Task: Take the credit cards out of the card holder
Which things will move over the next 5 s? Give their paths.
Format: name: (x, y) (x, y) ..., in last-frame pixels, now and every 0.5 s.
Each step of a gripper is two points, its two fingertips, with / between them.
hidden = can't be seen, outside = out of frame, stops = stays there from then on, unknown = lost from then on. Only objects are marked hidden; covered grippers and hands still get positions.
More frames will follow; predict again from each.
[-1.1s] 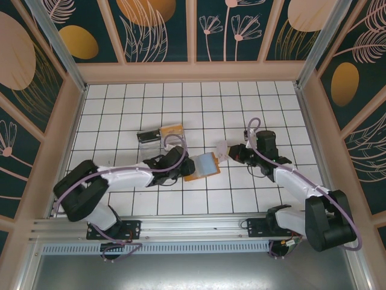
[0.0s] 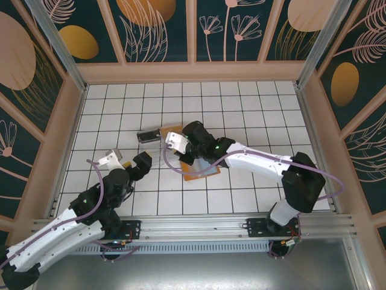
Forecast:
robot's left gripper: (130, 162)/(146, 153) (129, 164)/(144, 155) (129, 165)/(144, 156) (129, 166)/(144, 157) (129, 167)/(145, 158) (129, 167)/(145, 159) (129, 167)/(145, 159) (134, 166)/(153, 159) (127, 141)/(148, 132) (90, 133)/(109, 119) (87, 145)/(105, 132)
robot's right gripper: (176, 150)/(176, 149) (177, 150)/(177, 149) (177, 150)/(177, 150) (177, 147)/(177, 147) (176, 148)/(176, 148) (177, 148)/(176, 142) (176, 148)/(176, 141) (184, 138)/(194, 123) (227, 128)/(250, 123) (257, 121)/(279, 126) (275, 126)/(295, 136)

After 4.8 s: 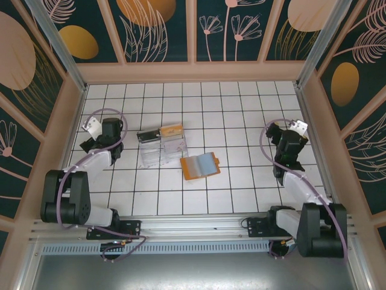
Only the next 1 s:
robot's left gripper: (85, 142)/(102, 128) (91, 138)/(111, 128) (100, 136)/(121, 131)
robot's right gripper: (277, 124)/(297, 134) (267, 127)/(287, 133) (262, 127)/(282, 131)

